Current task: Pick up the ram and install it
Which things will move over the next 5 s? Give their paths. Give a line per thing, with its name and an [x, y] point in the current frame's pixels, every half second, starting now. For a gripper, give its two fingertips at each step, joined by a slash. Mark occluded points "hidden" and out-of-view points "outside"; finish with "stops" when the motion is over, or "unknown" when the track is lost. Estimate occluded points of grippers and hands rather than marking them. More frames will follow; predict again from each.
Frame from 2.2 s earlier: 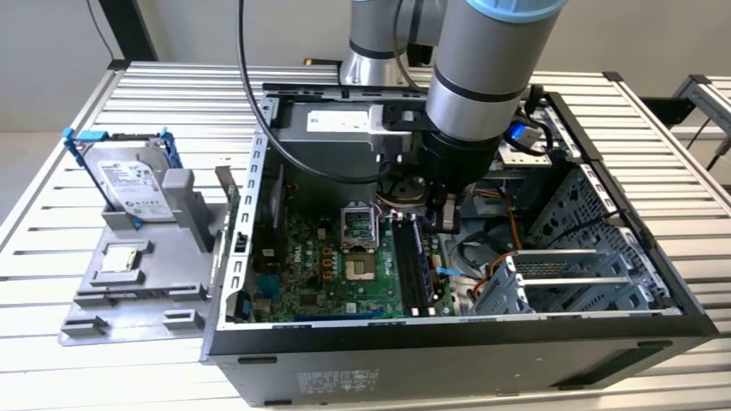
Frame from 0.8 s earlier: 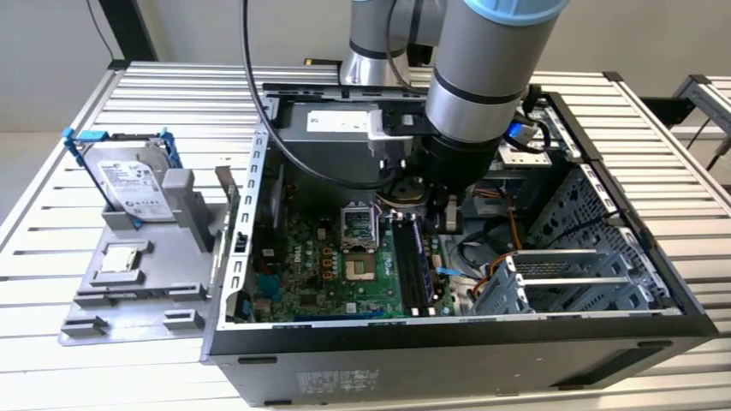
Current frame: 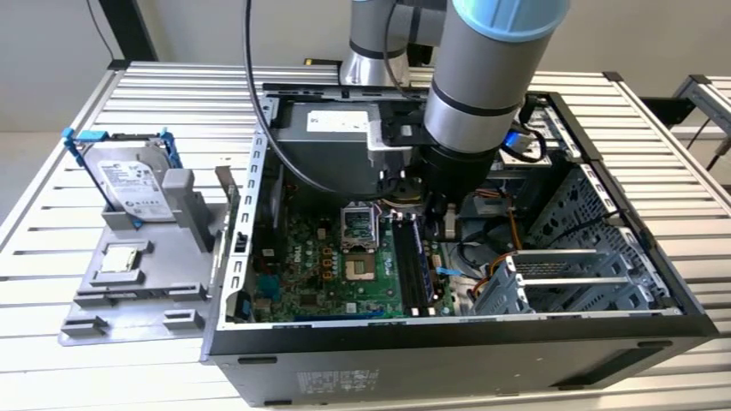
gripper: [425, 235]/[425, 235] [425, 239]/[425, 239] [425, 239]/[425, 239] [425, 241]/[425, 241] [425, 243]/[425, 243] [424, 247]/[424, 247] [423, 250]/[423, 250] [425, 243]/[425, 243] [429, 233]/[429, 233] [433, 223]/[433, 223] [433, 219]/[433, 219]

